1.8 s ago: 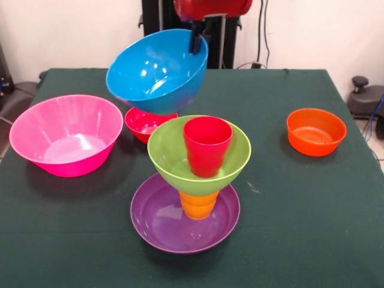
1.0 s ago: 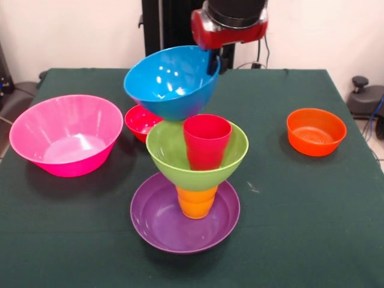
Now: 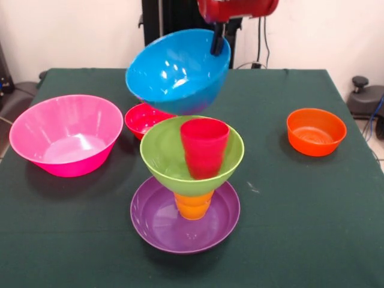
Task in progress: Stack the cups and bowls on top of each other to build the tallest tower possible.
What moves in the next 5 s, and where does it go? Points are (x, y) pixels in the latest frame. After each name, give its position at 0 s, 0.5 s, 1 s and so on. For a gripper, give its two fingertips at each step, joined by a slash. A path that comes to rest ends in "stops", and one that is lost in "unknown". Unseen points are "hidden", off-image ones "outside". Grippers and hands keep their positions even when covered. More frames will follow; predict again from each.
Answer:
blue bowl: (178, 72) (173, 60) (182, 74) (184, 80) (173, 79) (175, 79) (184, 79) (186, 81) (182, 90) (178, 101) (173, 103)
gripper: (224, 54)/(224, 54) (219, 39)/(219, 39) (228, 50)/(228, 50) (234, 58)/(234, 58) (223, 58)/(223, 58) (220, 57)/(220, 57) (232, 57)/(232, 57) (234, 58)/(234, 58) (229, 70)/(229, 70) (228, 87)/(228, 87) (224, 92)/(224, 92)

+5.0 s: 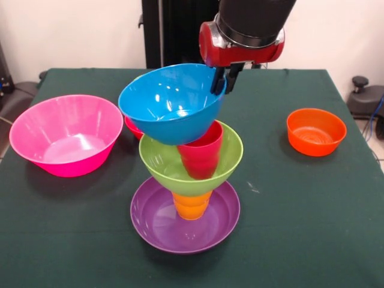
blue bowl: (173, 103) (196, 101) (231, 116) (229, 124) (205, 118) (179, 107) (165, 99) (171, 90) (182, 79) (191, 80) (189, 89)
large green bowl: (191, 155) (202, 155) (230, 172) (229, 172) (218, 166) (208, 158) (198, 154) (196, 155) stops
red cup: (200, 148) (215, 151) (244, 169) (248, 173) (237, 167) (223, 156) (211, 150) (208, 153) stops
orange cup: (191, 194) (196, 193) (205, 194) (203, 196) (200, 194) (195, 193) (191, 192) stops
gripper: (224, 92)/(224, 92) (243, 92)/(243, 92) (276, 95)/(276, 95) (270, 100)/(270, 100) (252, 98)/(252, 98) (220, 87)/(220, 87) (213, 81)/(213, 81) (215, 76)/(215, 76) (229, 57)/(229, 57) (240, 59)/(240, 59) (238, 71)/(238, 71)

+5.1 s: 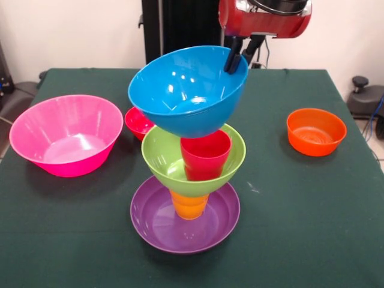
blue bowl: (188, 91) (185, 92) (181, 99) (178, 105) (193, 96) (208, 89) (211, 88) (205, 88) (200, 106) (191, 111) (187, 112)
gripper: (237, 71)/(237, 71) (234, 72)/(234, 72) (230, 79)/(230, 79) (229, 86)/(229, 86) (237, 82)/(237, 82) (257, 68)/(257, 68) (257, 68)/(257, 68) (252, 69)/(252, 69) (248, 84)/(248, 84) (240, 99)/(240, 99) (234, 98)/(234, 98)

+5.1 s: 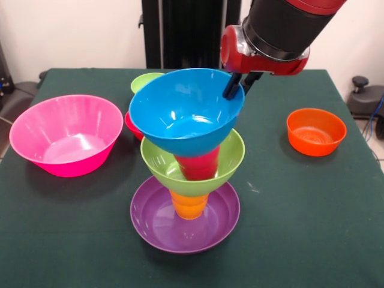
blue bowl: (187, 112) (192, 110) (193, 107) (180, 96) (178, 89) (186, 91) (194, 95) (190, 104) (187, 108) (185, 113) (187, 115)
red cup: (197, 152) (202, 152) (205, 153) stops
gripper: (235, 97)/(235, 97) (241, 96)/(241, 96) (238, 91)/(238, 91) (226, 80)/(226, 80) (224, 75)/(224, 75) (241, 74)/(241, 74) (243, 78)/(243, 78) (238, 94)/(238, 94) (236, 106)/(236, 106) stops

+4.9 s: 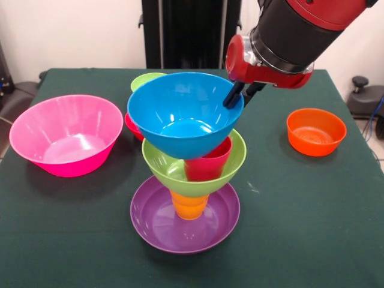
blue bowl: (185, 115) (194, 115) (201, 118) (202, 121) (201, 122) (201, 122) (203, 121) (205, 120) (213, 122) (222, 125) (242, 136)
large green bowl: (194, 156) (195, 156) (195, 156) (194, 155) (194, 155) (193, 155) (194, 155) (194, 155) (199, 156) (205, 159) (229, 188)
red cup: (206, 154) (207, 154) (206, 153) (205, 152) (204, 152) (203, 152) (205, 152) (206, 152) (209, 154) (216, 161) (239, 192)
orange cup: (190, 194) (190, 194) (190, 194) (190, 193) (190, 193) (190, 193) (190, 193) (190, 193) (191, 193) (194, 194) (205, 198)
gripper: (234, 107)/(234, 107) (240, 108)/(240, 108) (251, 117)/(251, 117) (251, 119)/(251, 119) (250, 117)/(250, 117) (248, 116)/(248, 116) (249, 115)/(249, 115) (253, 117)/(253, 117) (261, 124)/(261, 124) (271, 126)/(271, 126) (286, 124)/(286, 124)

